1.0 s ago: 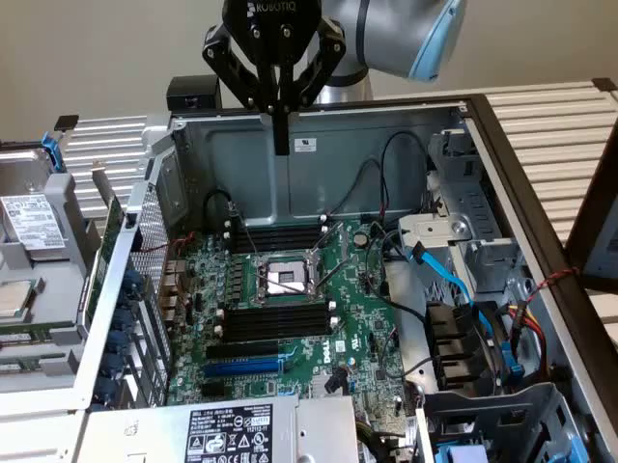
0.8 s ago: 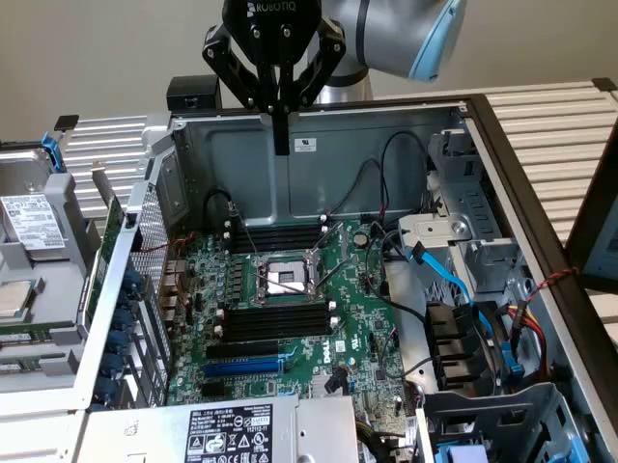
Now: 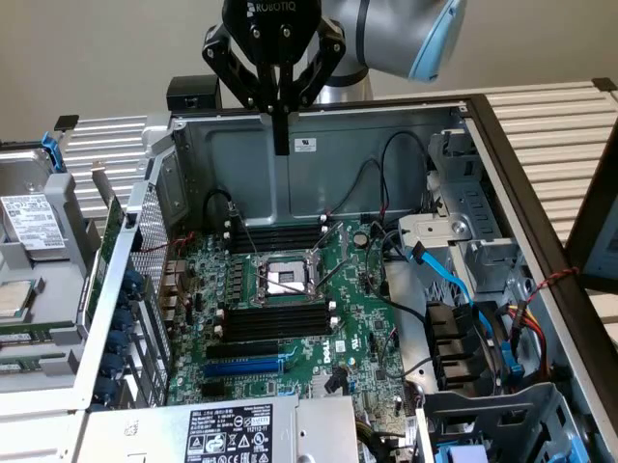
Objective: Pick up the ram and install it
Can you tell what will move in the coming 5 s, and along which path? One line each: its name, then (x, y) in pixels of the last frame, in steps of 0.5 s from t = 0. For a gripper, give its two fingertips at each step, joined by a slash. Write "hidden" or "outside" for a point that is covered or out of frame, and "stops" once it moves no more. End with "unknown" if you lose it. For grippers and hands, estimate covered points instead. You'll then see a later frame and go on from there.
black two-finger Robotiq gripper: (278, 154)/(286, 154) (264, 156)/(272, 156) (250, 157)/(258, 157) (236, 158)/(244, 158) (222, 159)/(230, 159) (199, 161)/(207, 161) (177, 163)/(184, 163) (154, 165)/(162, 165) (131, 167)/(139, 167) (108, 170)/(116, 170) (84, 174)/(92, 174)

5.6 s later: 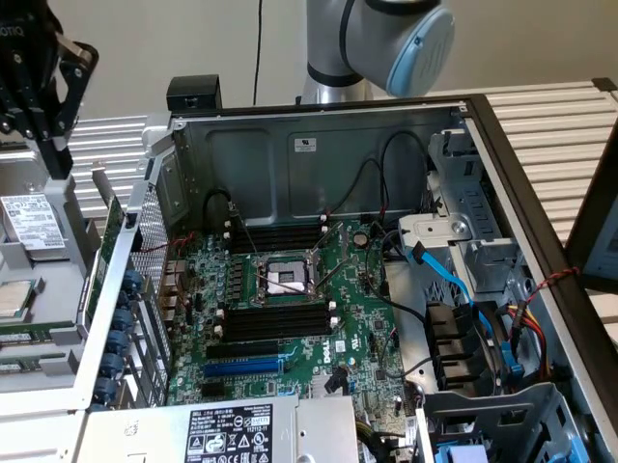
black two-finger Robotiq gripper: (55, 178)/(63, 178) (32, 182)/(40, 182) (9, 186)/(16, 185) outside outside outside outside outside outside outside outside

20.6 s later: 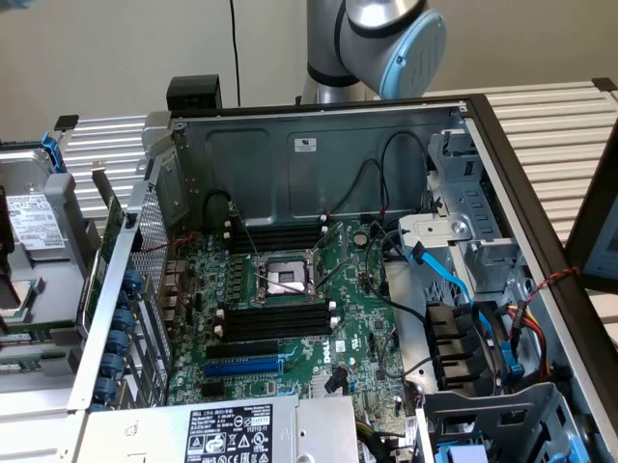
black two-finger Robotiq gripper: (2, 333)/(12, 307) (5, 340)/(15, 313) (7, 347)/(18, 320) (11, 355)/(21, 327) (16, 363)/(25, 335) (20, 368)/(28, 340) (22, 369)/(29, 343) (24, 369)/(30, 347) (26, 369)/(31, 352) (28, 369)/(32, 356) (30, 368)/(33, 360)

